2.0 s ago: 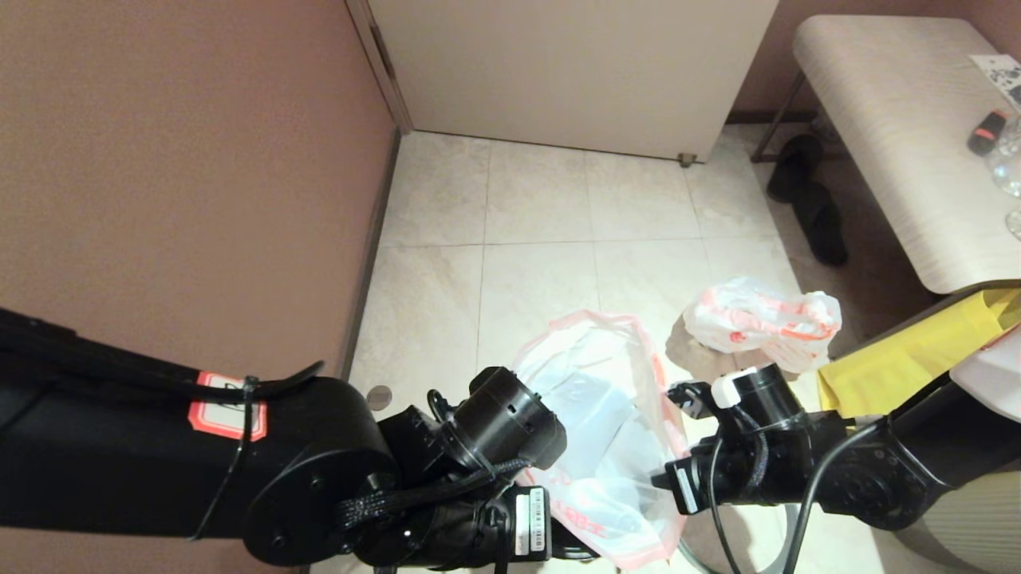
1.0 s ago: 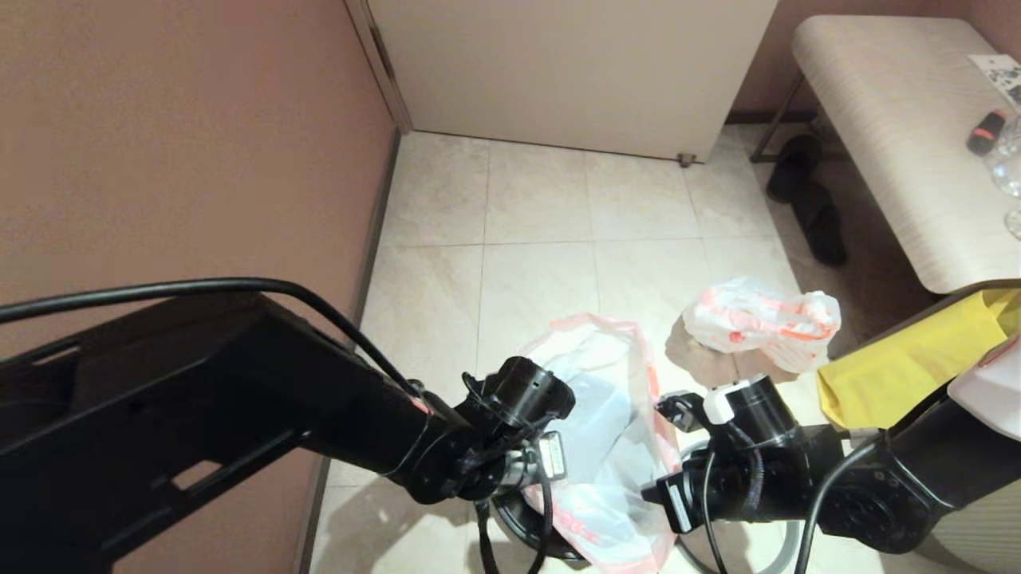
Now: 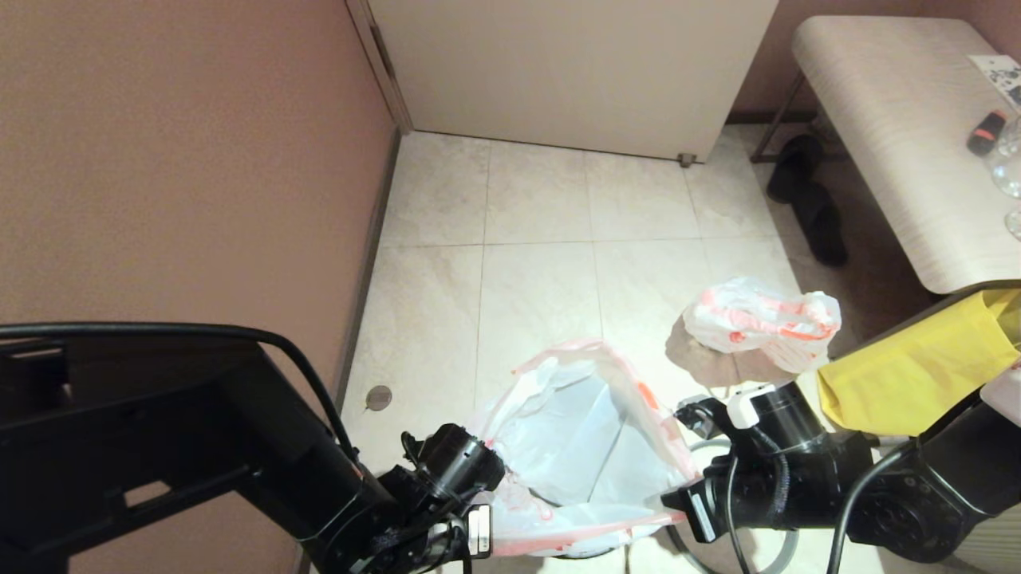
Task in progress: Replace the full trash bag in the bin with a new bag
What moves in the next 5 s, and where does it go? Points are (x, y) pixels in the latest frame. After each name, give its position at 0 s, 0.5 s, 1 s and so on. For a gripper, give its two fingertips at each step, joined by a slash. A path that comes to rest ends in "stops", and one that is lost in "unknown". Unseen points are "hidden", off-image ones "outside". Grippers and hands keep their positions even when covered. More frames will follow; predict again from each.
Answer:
empty white trash bag with red drawstring: (582, 456) (580, 468) (576, 474) (570, 448) (550, 418) (531, 382) (520, 367) (521, 355) (527, 351) (531, 356) (535, 362)
round black trash bin: (571, 477) (571, 468) (571, 453) (570, 428) (564, 402) (548, 370) (540, 352) (537, 343) stops
robot's left gripper: (460, 527)/(461, 527) (462, 525)/(464, 525) (473, 510)/(474, 510) (493, 473)/(495, 473) (478, 433)/(479, 433) (466, 407)/(467, 407) (446, 415)/(447, 415) (438, 395)/(439, 395) (460, 401)/(461, 401) (446, 401)/(480, 398) (458, 419)/(508, 420)
robot's right gripper: (665, 499)/(667, 499) (682, 522)/(683, 521) (674, 523)/(675, 522) (654, 469)/(655, 468) (620, 458)/(621, 458) (585, 416)/(586, 415) (600, 386)/(601, 386) (605, 363)/(606, 362) (613, 367)/(614, 367) (592, 377)/(625, 371) (600, 426)/(656, 417)

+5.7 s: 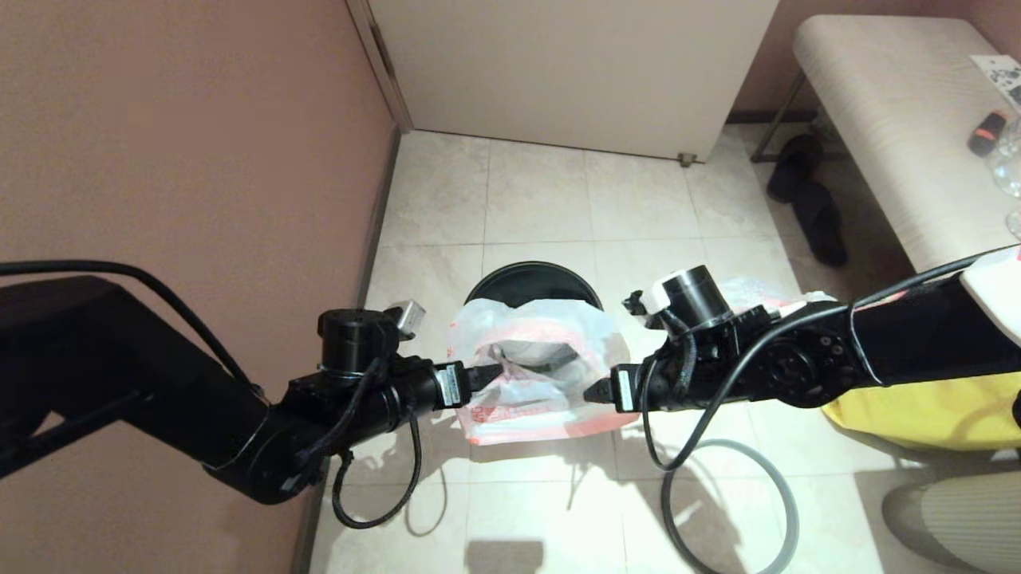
empty white trash bag with red drawstring: (539, 368) (540, 368) (546, 371) (549, 368) (552, 367) (564, 392) stops
round black trash bin: (534, 338) (534, 338) (534, 338) (534, 338) (534, 338) (566, 362) (575, 375) stops
robot's left gripper: (444, 374)/(498, 369) (470, 441)/(490, 444) (504, 421)/(505, 421) (501, 398)/(532, 386) (491, 391)/(535, 372) (505, 390)/(519, 385) (509, 389)/(515, 386) stops
robot's right gripper: (587, 396)/(651, 393) (615, 406)/(654, 403) (677, 398)/(679, 398) (683, 408)/(684, 408) (660, 425)/(661, 425) (628, 442)/(629, 442) (611, 426)/(613, 426) (635, 452)/(636, 451) (616, 479)/(617, 479) (601, 467)/(602, 467) (626, 452)/(627, 452)

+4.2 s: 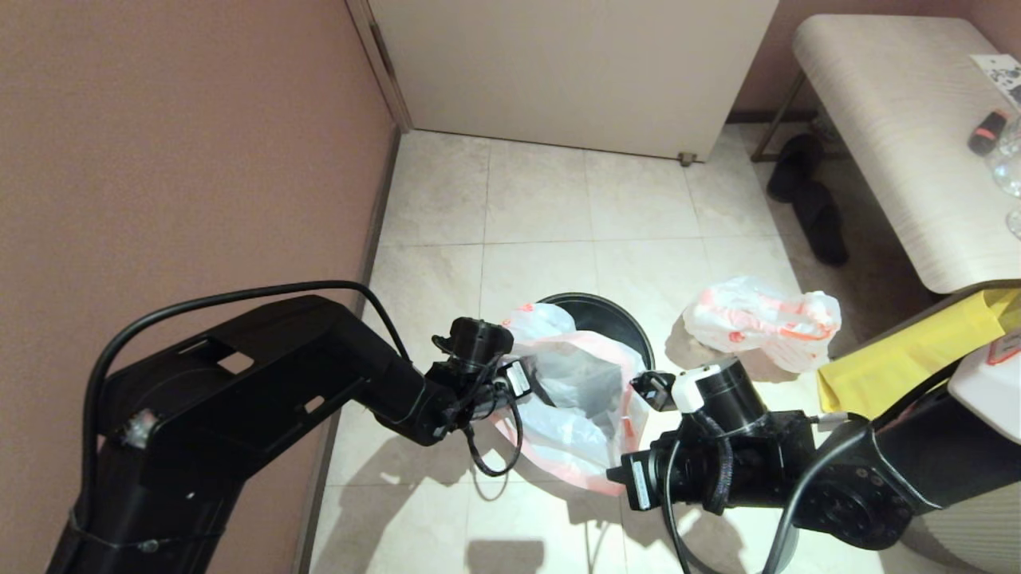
robot's right gripper: (610, 473)/(611, 473) (608, 461)/(609, 461) (629, 444)/(630, 444) (630, 406)/(632, 406) (640, 380)/(641, 380) (649, 395)/(651, 395) (620, 425)/(622, 424) (612, 410)/(613, 409) (652, 406)/(653, 405) (672, 412)/(673, 411) (656, 410)/(657, 409)

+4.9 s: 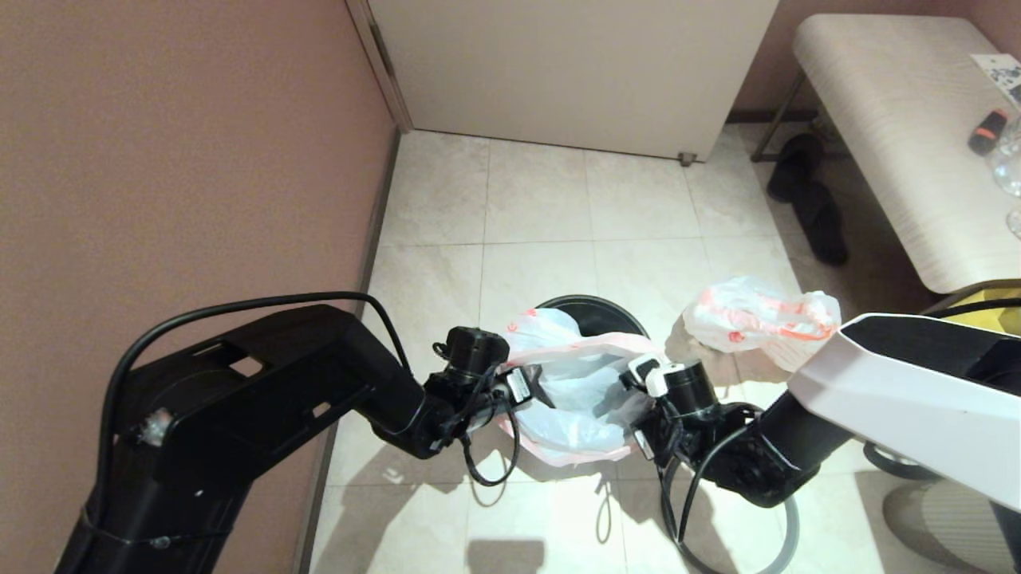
empty white trash bag with red drawstring: (577, 392) (576, 388) (579, 389) (589, 398) (594, 408) (600, 419) (602, 428) (606, 441) stops
round black trash bin: (577, 378) (579, 379) (581, 383) (588, 394) (592, 405) (597, 418) (600, 428) (604, 441) stops
robot's left gripper: (514, 388)/(520, 385) (515, 390)/(521, 387) (518, 394)/(525, 392) (524, 401)/(530, 399) (527, 408)/(533, 406) (532, 413)/(538, 412) stops
robot's right gripper: (655, 410)/(656, 410) (670, 385)/(671, 384) (674, 352)/(676, 352) (669, 337)/(670, 337) (658, 345)/(659, 345) (650, 333)/(651, 334) (633, 346)/(634, 347) (616, 342)/(617, 343) (618, 345)/(619, 345) (606, 373)/(607, 373) (572, 352)/(573, 352)

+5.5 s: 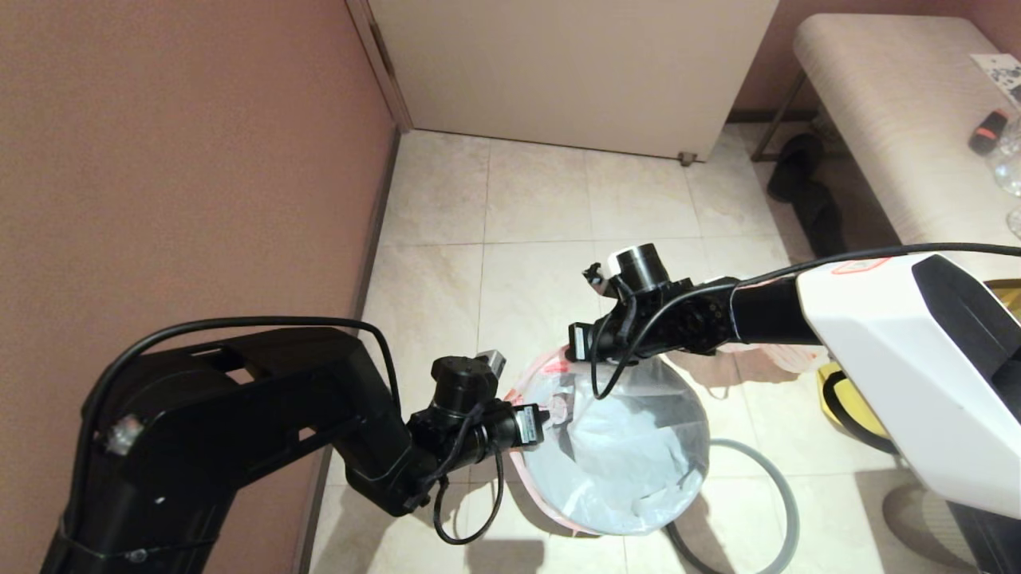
empty white trash bag with red drawstring: (609, 438) (611, 444) (604, 461) (599, 459) (599, 443) (598, 427) stops
round black trash bin: (608, 440) (609, 445) (601, 461) (596, 460) (596, 445) (595, 430) stops
robot's left gripper: (539, 413)/(545, 413) (540, 417)/(546, 417) (541, 413)/(547, 413) (537, 408)/(543, 408) (534, 407)/(540, 407) (532, 390)/(538, 390) (519, 392)/(549, 392) (511, 368)/(542, 368) (475, 339)/(475, 339) (479, 368)/(480, 368) (481, 372)/(482, 372)
robot's right gripper: (568, 354)/(569, 354) (577, 346)/(578, 346) (594, 366)/(595, 367) (605, 373)/(606, 373) (630, 323)/(631, 323) (642, 330)/(643, 330) (647, 334)/(649, 335) (635, 367)/(636, 367) (601, 409)/(603, 409) (577, 420)/(578, 419) (579, 419)/(580, 418)

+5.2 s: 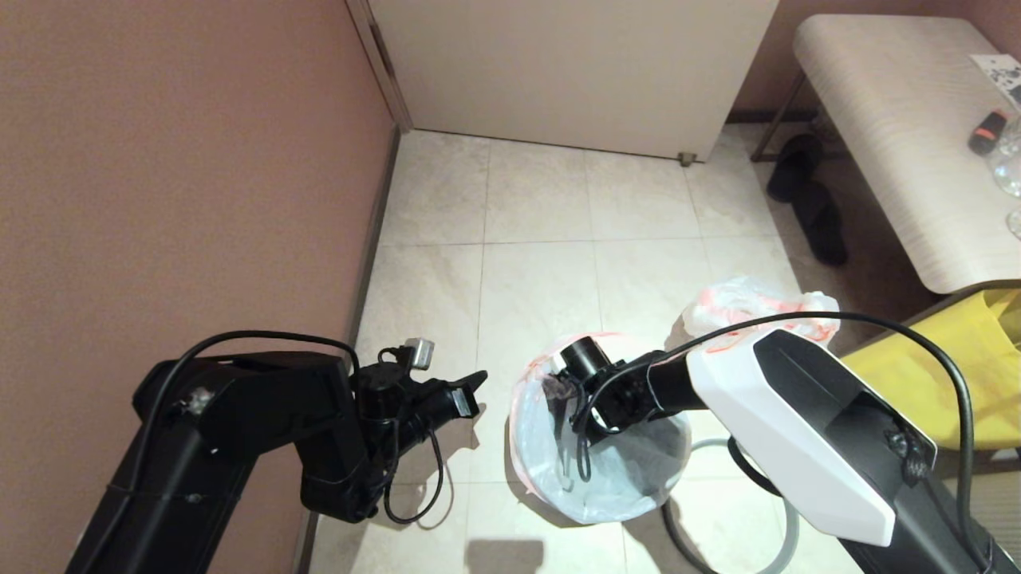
robot's right gripper: (603, 416)/(604, 416) (622, 413)/(623, 413) (611, 441)/(612, 440) (603, 444)/(604, 443) (610, 441)/(611, 441) (601, 440)/(602, 440) (596, 438)/(597, 437) (588, 435)/(589, 435) (600, 410)/(601, 410) (585, 351)/(586, 351) (580, 331)/(582, 330)

